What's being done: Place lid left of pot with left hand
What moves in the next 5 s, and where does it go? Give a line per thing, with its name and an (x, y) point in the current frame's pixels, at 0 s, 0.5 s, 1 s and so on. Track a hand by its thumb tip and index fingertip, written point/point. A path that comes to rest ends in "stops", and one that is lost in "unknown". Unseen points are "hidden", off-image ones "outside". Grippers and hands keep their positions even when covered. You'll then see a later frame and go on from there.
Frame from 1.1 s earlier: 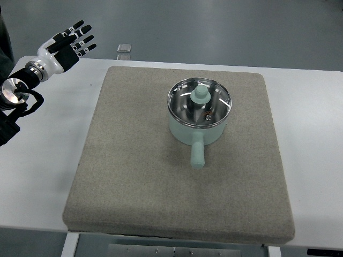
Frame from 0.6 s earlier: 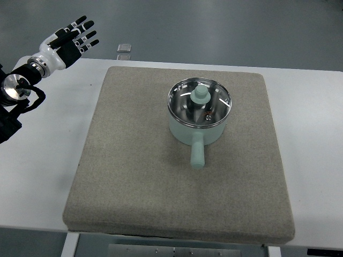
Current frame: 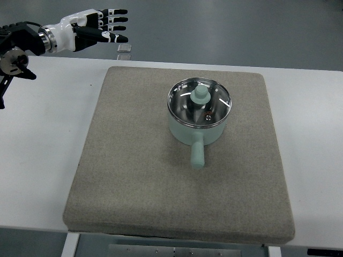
glass lid with mint green knob: (199, 102) (199, 102) (199, 102) (199, 102) (199, 102) (199, 102) (199, 102) (199, 102) (199, 102) (191, 95) (175, 79)
black and white robot hand: (128, 40)/(127, 11) (156, 68)/(174, 28) (180, 90)/(211, 57) (189, 100)/(224, 72) (189, 102)/(222, 79) (194, 99)/(215, 86) (197, 98)/(213, 89) (197, 97)/(212, 89) (196, 96)/(209, 90) (188, 89)/(201, 82) (170, 71)/(183, 64)

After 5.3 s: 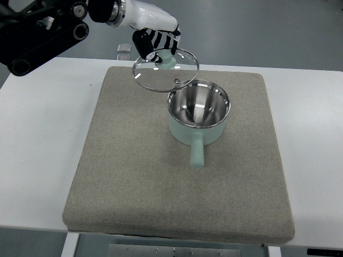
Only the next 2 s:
glass lid with mint green knob: (166, 70) (123, 105) (121, 116) stops
black and white robot hand: (160, 62)/(173, 54) (123, 83)/(130, 82) (118, 88)/(126, 87) (118, 59)/(115, 43) (118, 41)/(108, 16)

